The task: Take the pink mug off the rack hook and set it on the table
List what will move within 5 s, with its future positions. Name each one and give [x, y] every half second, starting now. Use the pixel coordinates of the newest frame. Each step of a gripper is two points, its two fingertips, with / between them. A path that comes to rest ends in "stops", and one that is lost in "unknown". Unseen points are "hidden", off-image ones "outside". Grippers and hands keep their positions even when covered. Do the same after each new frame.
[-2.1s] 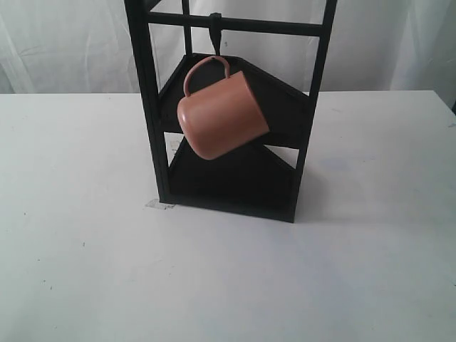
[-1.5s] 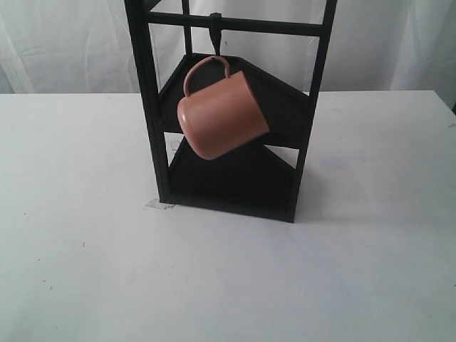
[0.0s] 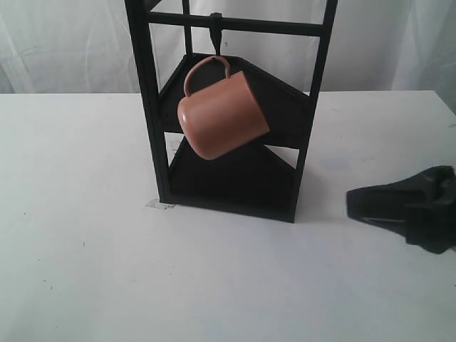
pink mug: [222, 112] [222, 112] [222, 112] [222, 112] [222, 112] [222, 112] [219, 112] [216, 110] [219, 103] stops
robot's right gripper: [359, 200]/[359, 200] [286, 178]/[286, 178] [281, 145]/[301, 127] [245, 165]/[270, 160] [253, 138]/[275, 119] [237, 122]/[256, 97] [232, 124]/[252, 102] [231, 132]/[237, 124] [229, 129]/[231, 127] [232, 122]/[234, 120] [225, 124]/[226, 122]

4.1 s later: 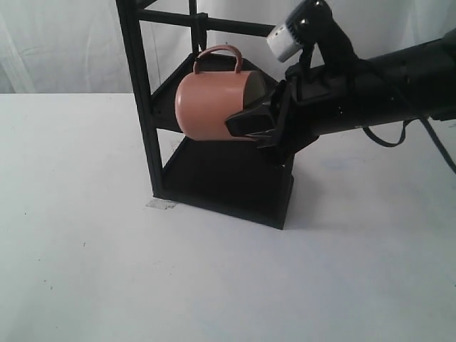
pink mug: [220, 101] [219, 101] [218, 100] [212, 95] [206, 80] [217, 106] [255, 182] [287, 207] [296, 111] [267, 176] [239, 241]
black shelf rack: [222, 120] [224, 120] [225, 120] [226, 119] [232, 118] stops
robot's right gripper: [230, 126]/[232, 124] [230, 123]/[232, 121] [223, 124]/[225, 122] [214, 118]/[216, 116] [214, 99]/[216, 97] [216, 101]/[217, 98] [281, 240]/[282, 235] [320, 285]/[322, 281] [318, 142]/[320, 139] [298, 224]/[299, 221] [229, 264]/[231, 261]

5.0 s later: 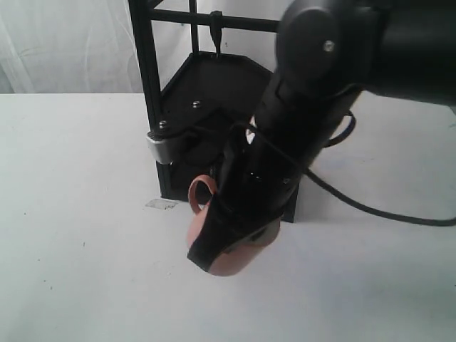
pink mug: [232, 233] [242, 241] [238, 241] [233, 241] stops
robot's right gripper: [222, 258]/[224, 255] [233, 266]/[235, 263] [229, 268]/[231, 265] [220, 270]/[231, 254] [212, 238]/[227, 220] [313, 219]/[313, 218] [445, 237]/[445, 237] [454, 195]/[455, 195] outside outside outside

